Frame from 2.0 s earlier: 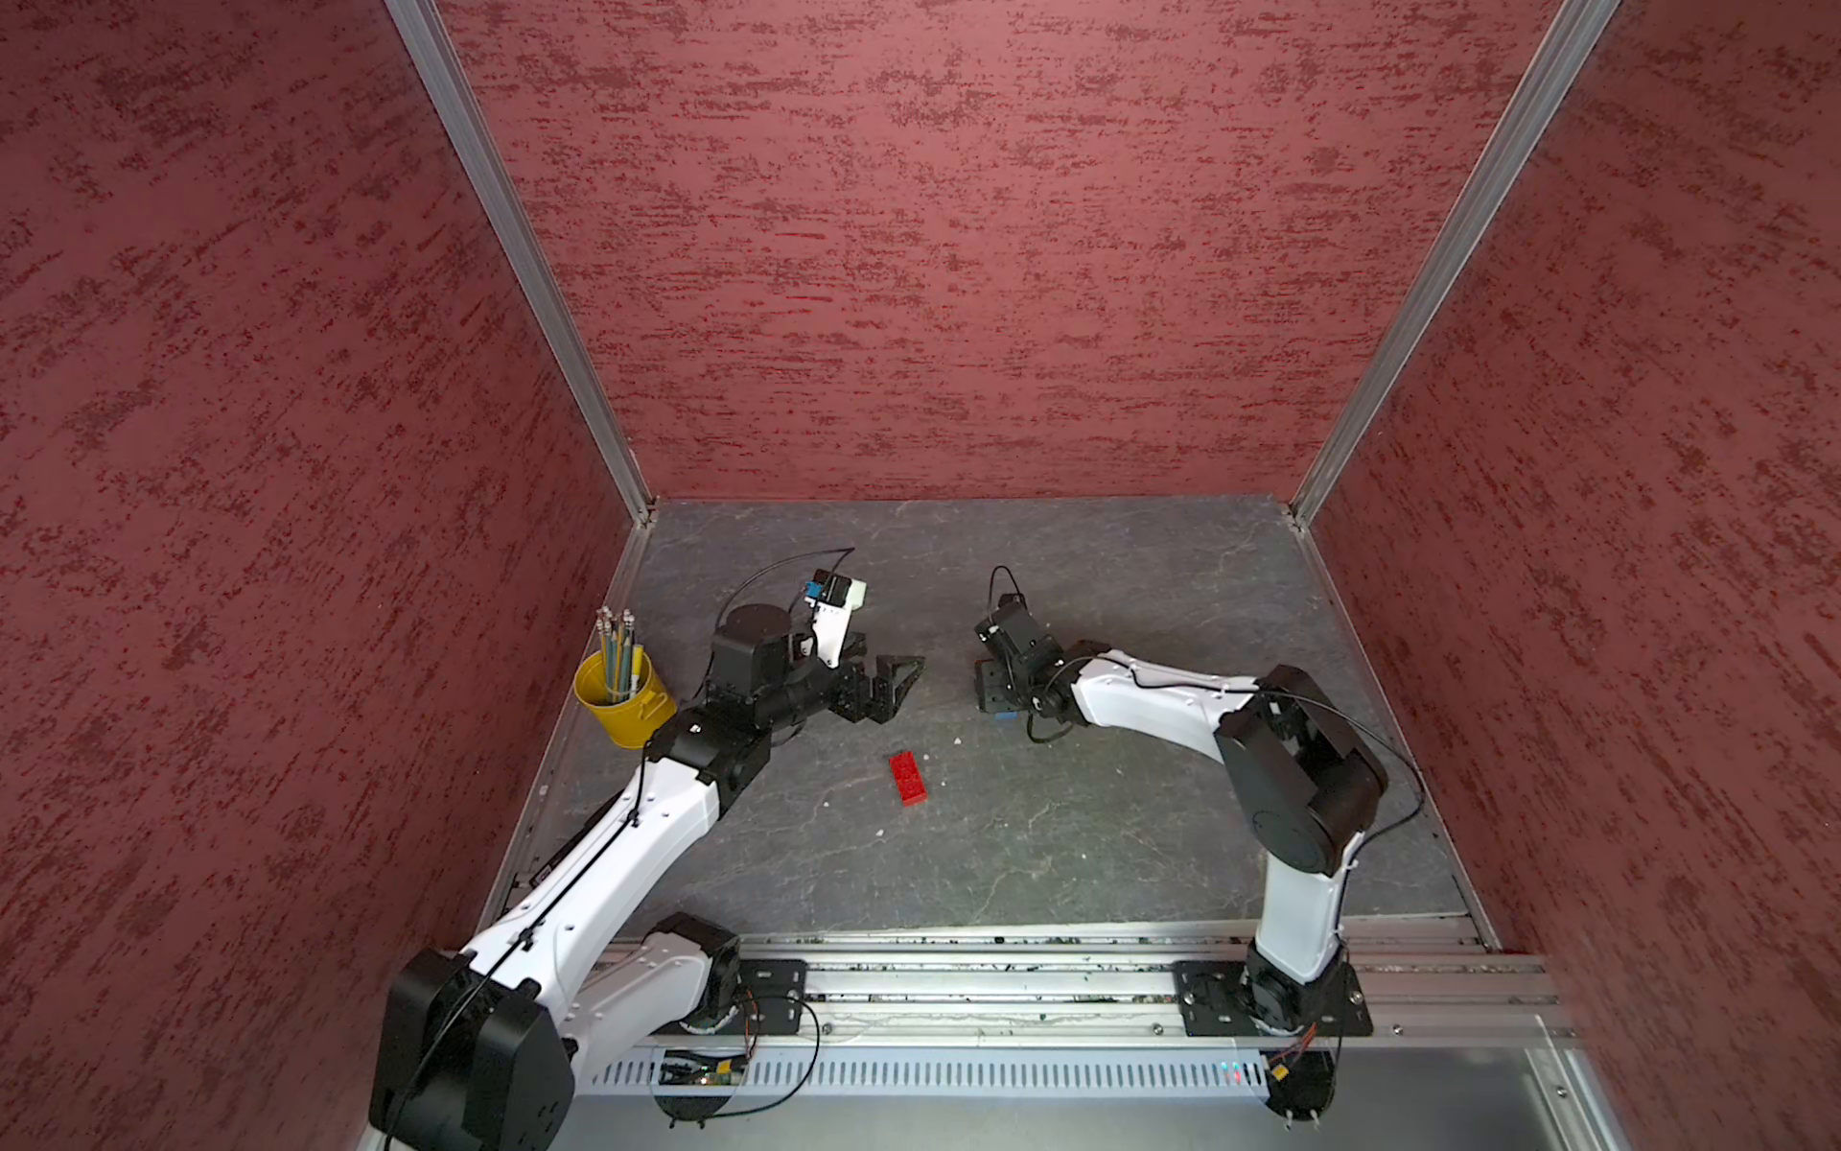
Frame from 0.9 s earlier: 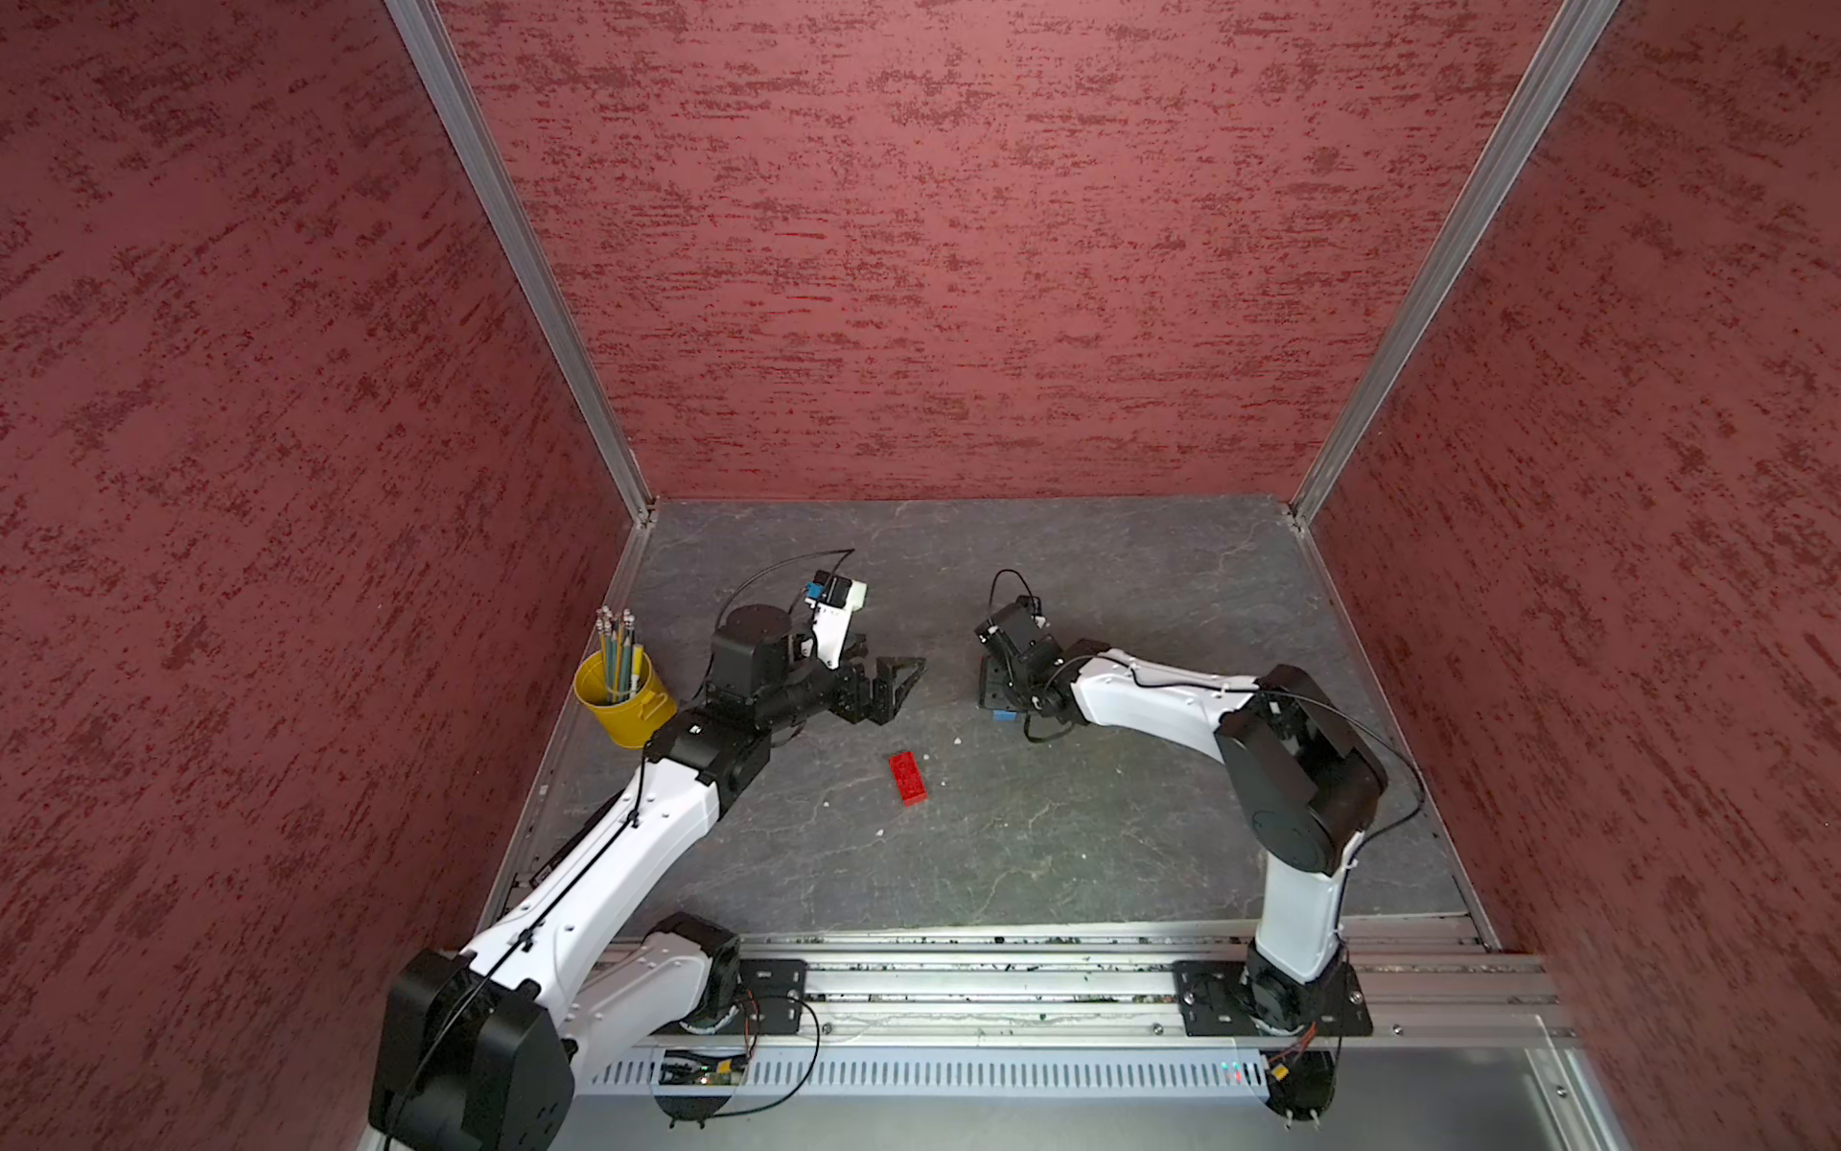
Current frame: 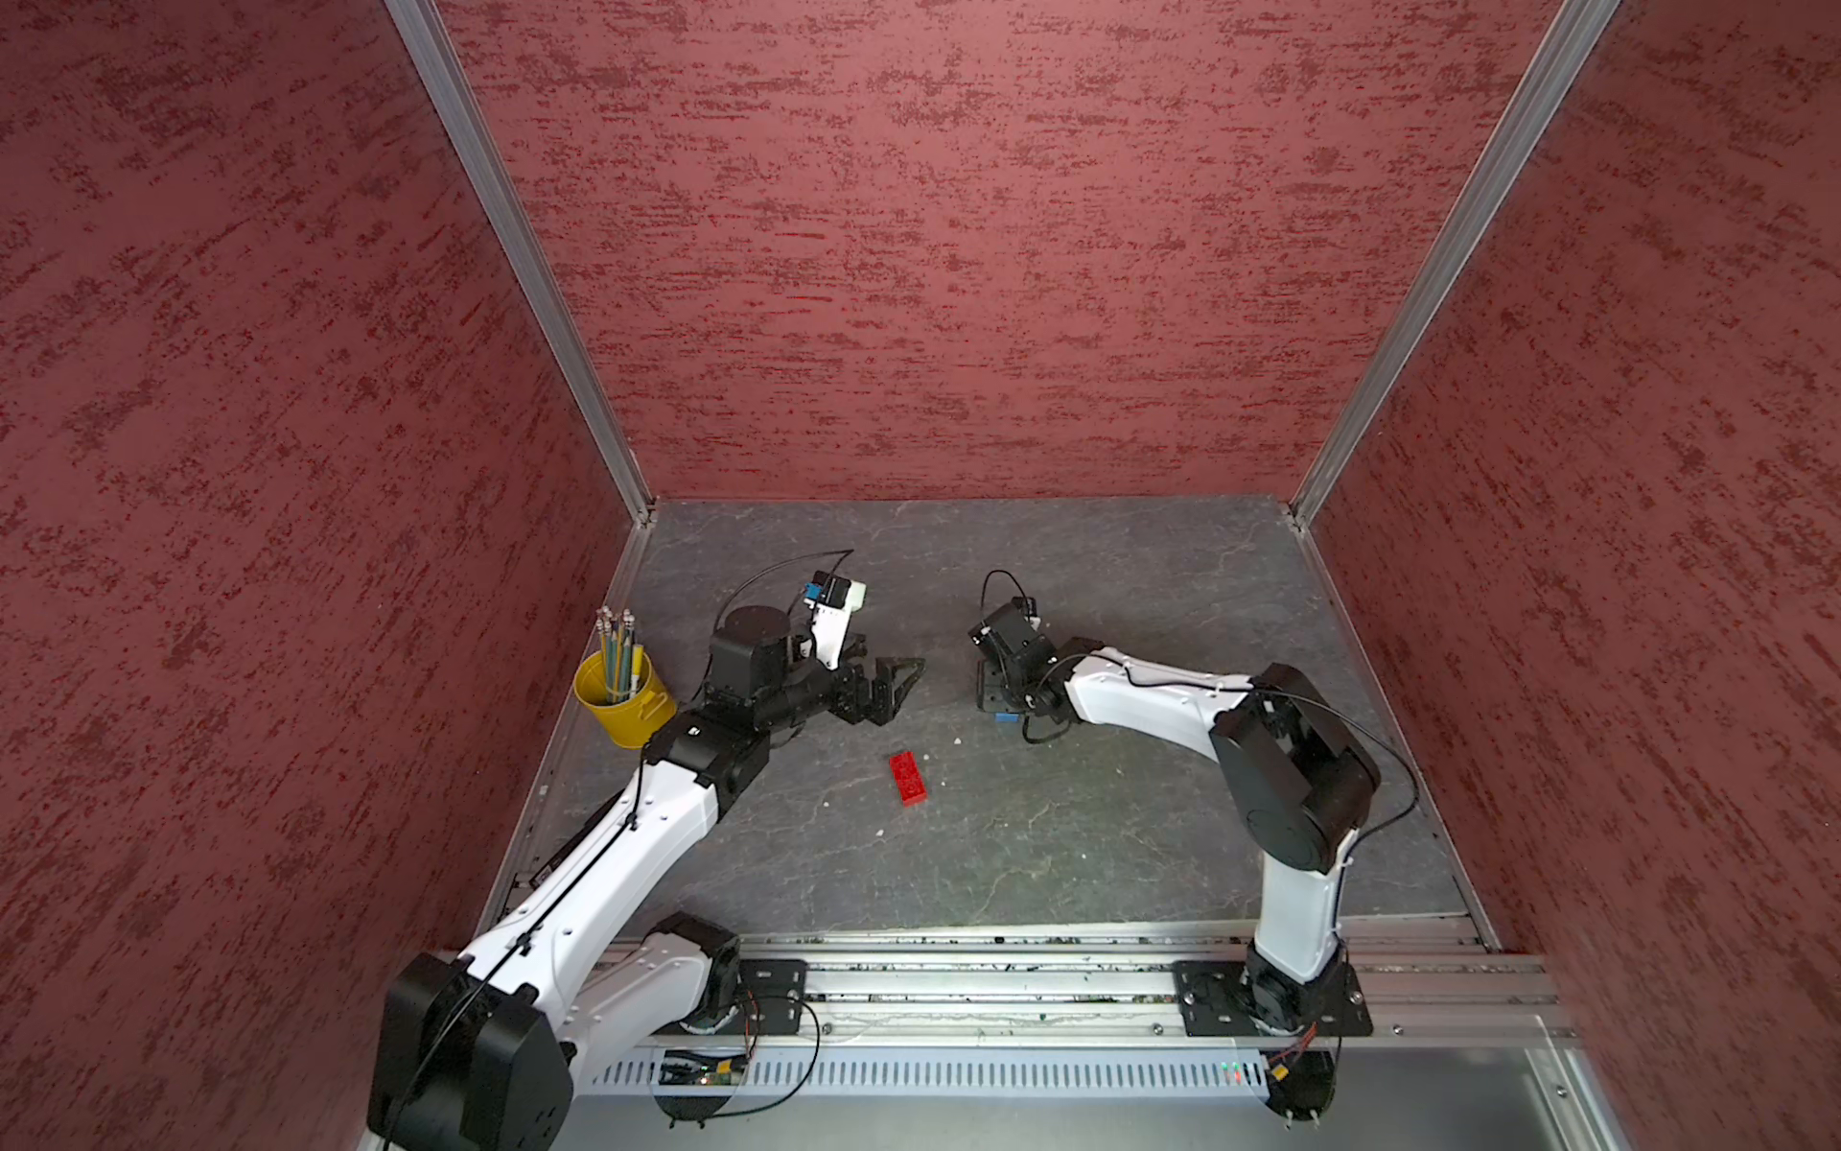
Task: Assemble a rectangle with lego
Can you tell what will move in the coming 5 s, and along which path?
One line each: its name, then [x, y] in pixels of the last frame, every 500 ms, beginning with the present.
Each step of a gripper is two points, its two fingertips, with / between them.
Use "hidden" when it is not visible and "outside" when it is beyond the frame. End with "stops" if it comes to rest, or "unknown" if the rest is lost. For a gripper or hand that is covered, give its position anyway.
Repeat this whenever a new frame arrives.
red lego brick: [906, 777] [906, 777] [906, 777] [906, 777] hidden hidden hidden hidden [1059, 705] [1066, 695] [1072, 693]
robot's left gripper: [867, 640]/[922, 664] [866, 638]/[921, 663] [849, 644]/[910, 656] [939, 711]/[987, 773] [914, 755]/[936, 825] [902, 752]/[926, 814] [905, 763]/[921, 804] [959, 725]/[979, 771] [1041, 666]/[1070, 715] [1045, 646]/[1079, 693] [1050, 651]/[1083, 698]
robot's right gripper: [990, 688]/[1031, 690] [997, 708]/[1049, 706] [996, 659]/[1058, 657] [1081, 647]/[1139, 657] [1073, 664]/[1125, 673] [1071, 659]/[1122, 668] [1073, 659]/[1123, 668] [1083, 645]/[1132, 655] [1044, 655]/[1059, 655] [1044, 685]/[1048, 686] [1043, 689]/[1047, 691]

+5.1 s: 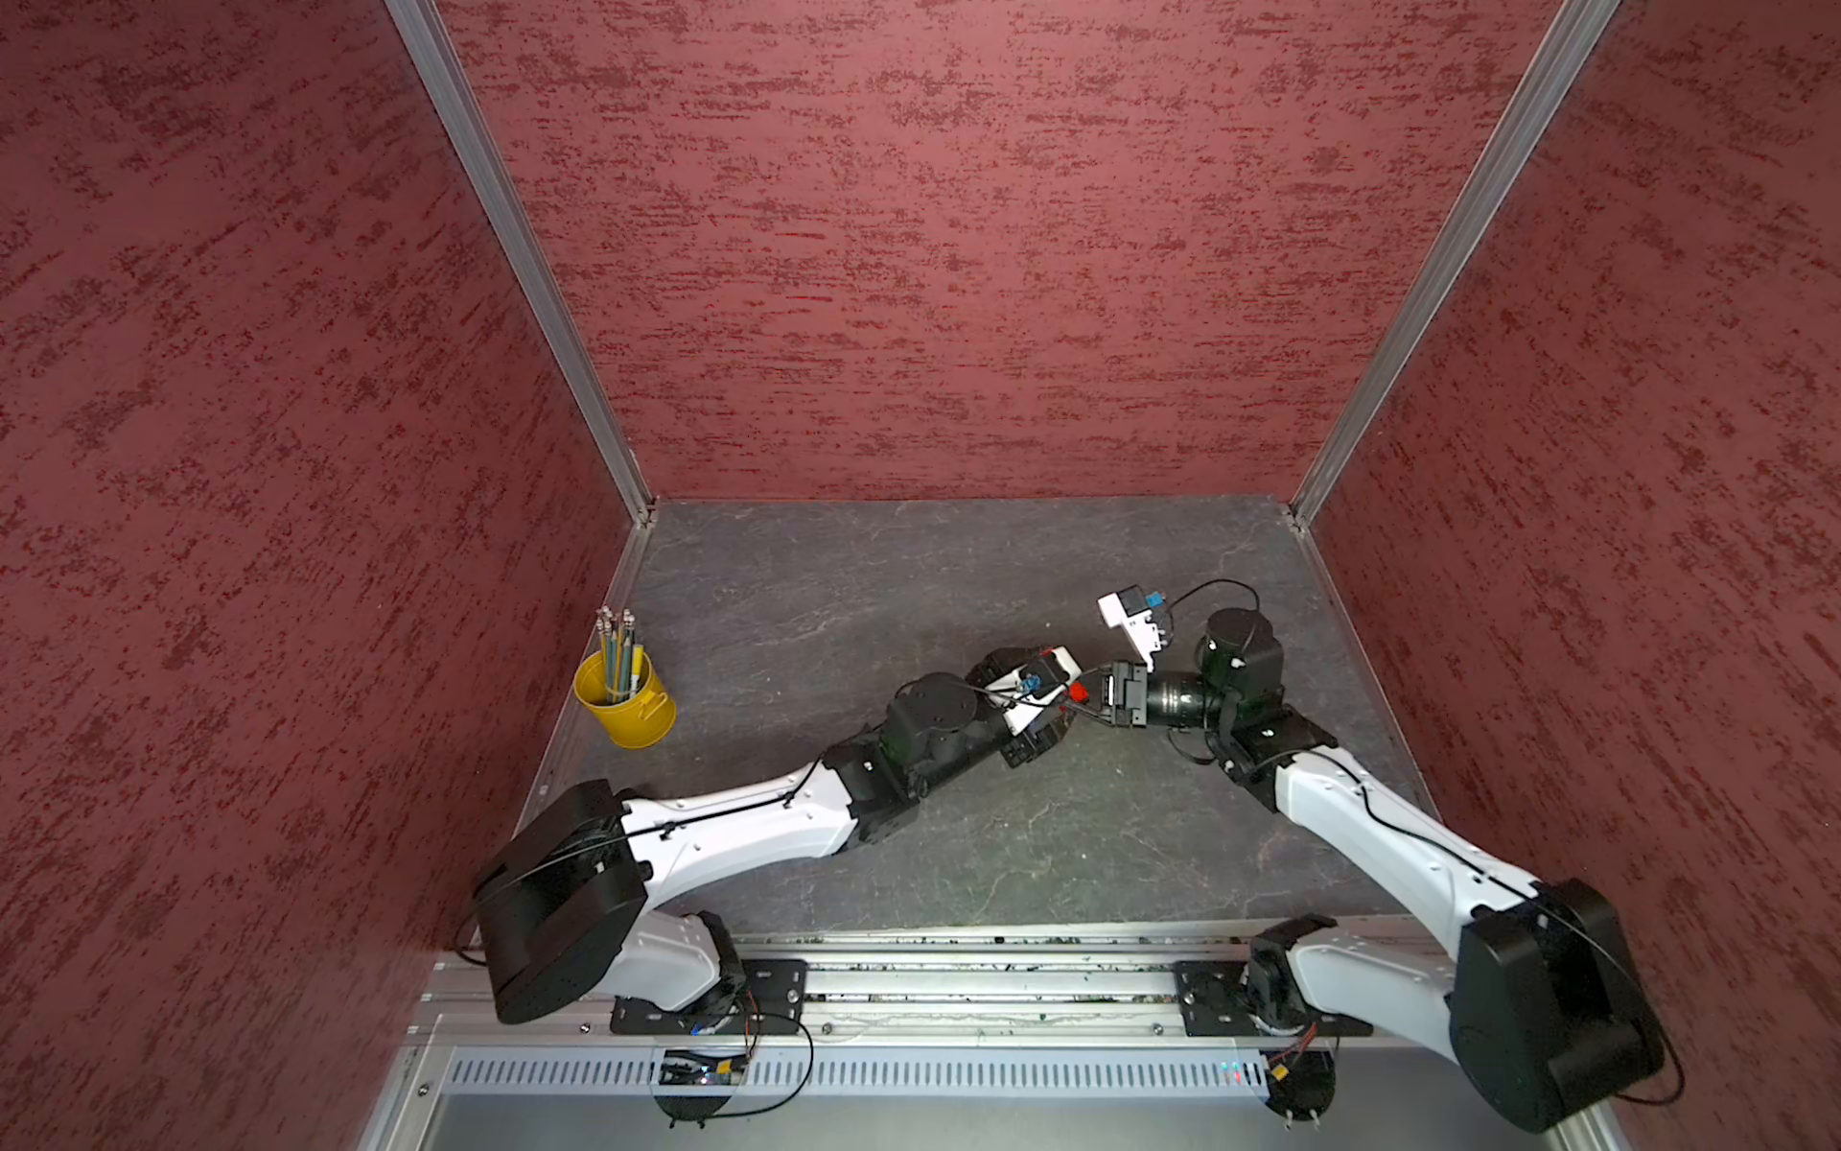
red lego brick: [1073, 693] [1062, 699] [1033, 688] [1025, 680] [1044, 681] [1057, 677] [1062, 679] [1082, 638] [1120, 672] [1124, 699] [1119, 703]
robot's left gripper: [1050, 651]/[1083, 698] [1048, 654]/[1081, 700] [1007, 645]/[1043, 690] [1001, 643]/[1037, 687] [1029, 639]/[1064, 684] [1044, 631]/[1079, 677] [1042, 628]/[1094, 699] [932, 632]/[996, 688] [864, 632]/[938, 656] stops
robot's right gripper: [1043, 689]/[1047, 691] [1043, 676]/[1048, 679] [1059, 638]/[1069, 645] [1061, 630]/[1070, 641] [1055, 639]/[1052, 650] [1043, 648]/[1040, 654] [1042, 649]/[1040, 654] [1063, 616]/[1073, 620] [1143, 674]/[1159, 686] [1126, 673]/[1140, 688] [1102, 670]/[1145, 698]

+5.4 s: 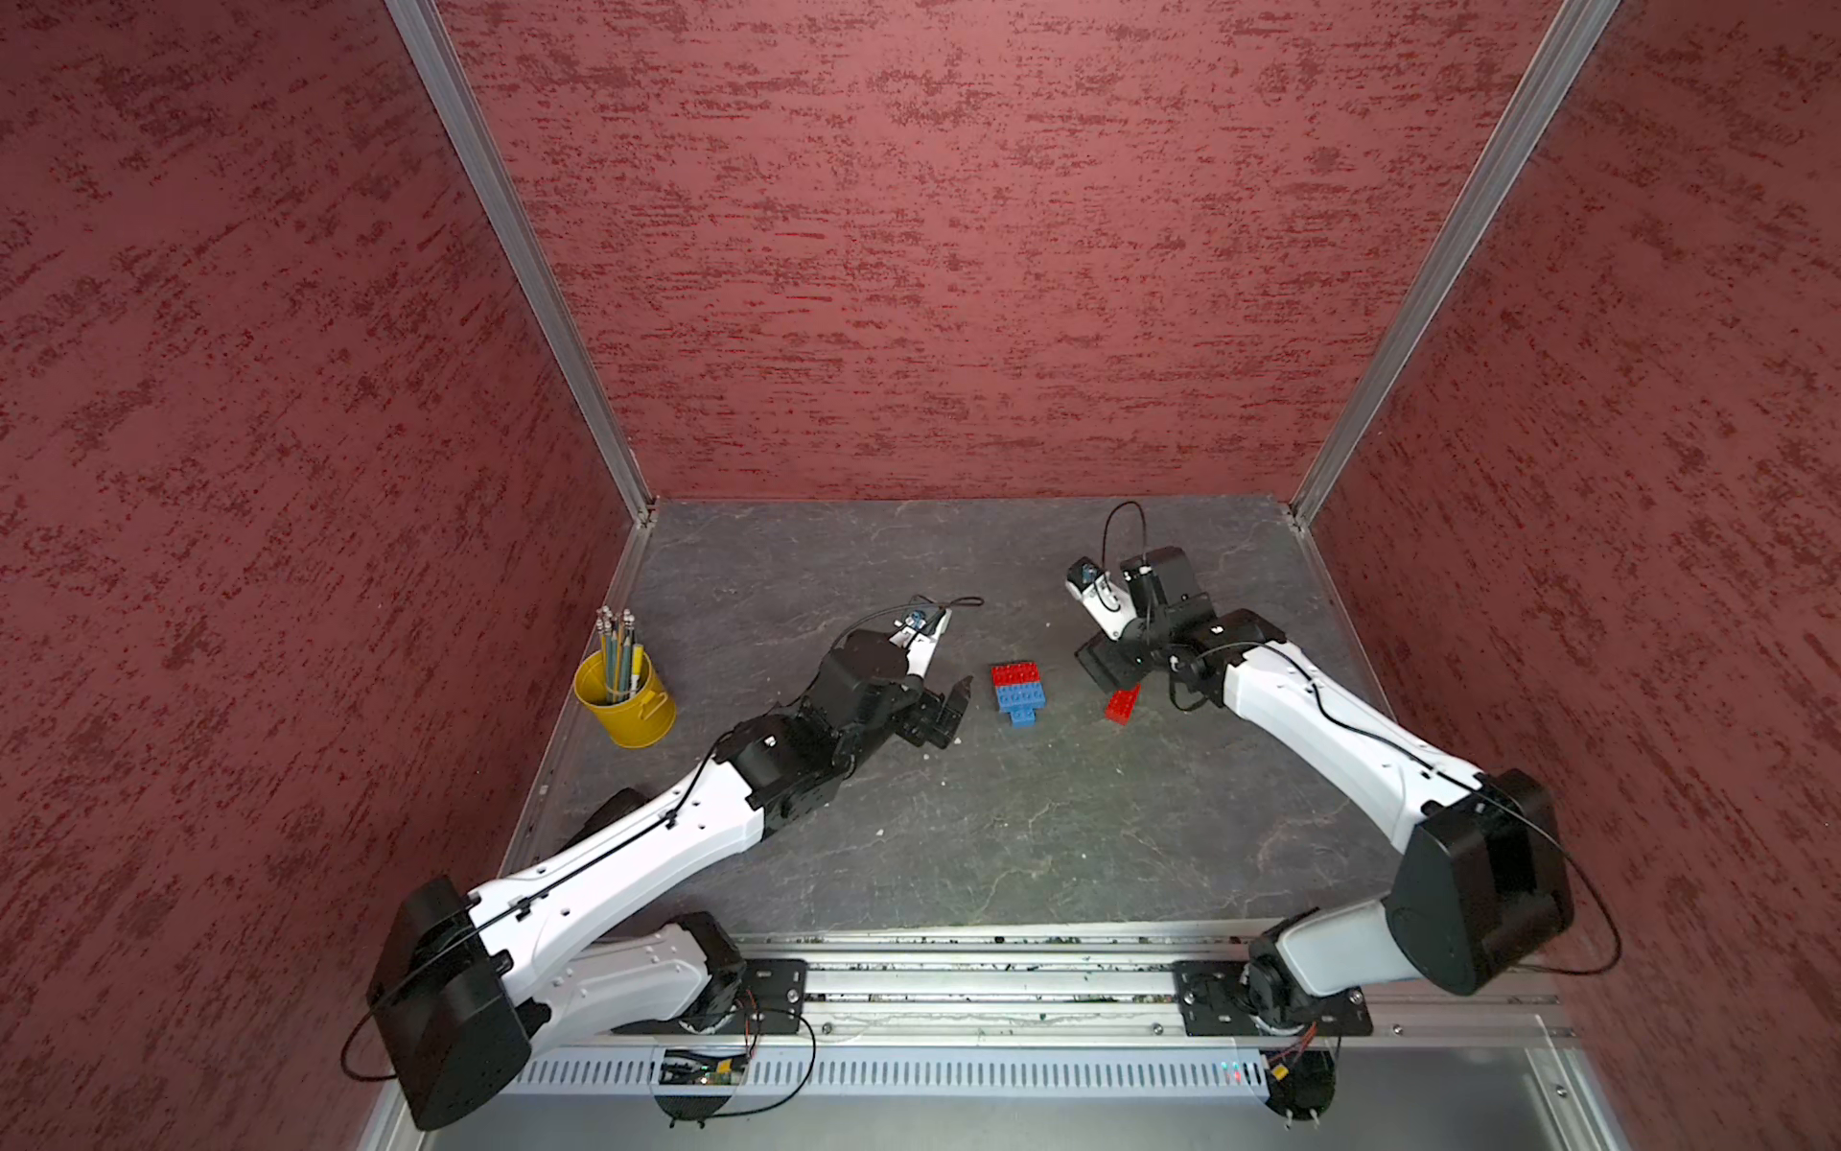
red lego brick: [1122, 699] hidden hidden hidden hidden hidden [1101, 650] [1067, 706] [1040, 723] stops
robot's right gripper: [1082, 659]/[1128, 619] [1110, 726]/[1126, 675] [1105, 720]/[1122, 672] [1110, 721]/[1126, 678] [1113, 721]/[1127, 689] [1101, 633]/[1136, 616] [1099, 652]/[1137, 651] [1050, 724]/[1091, 723] [1017, 723]/[1058, 718] stops

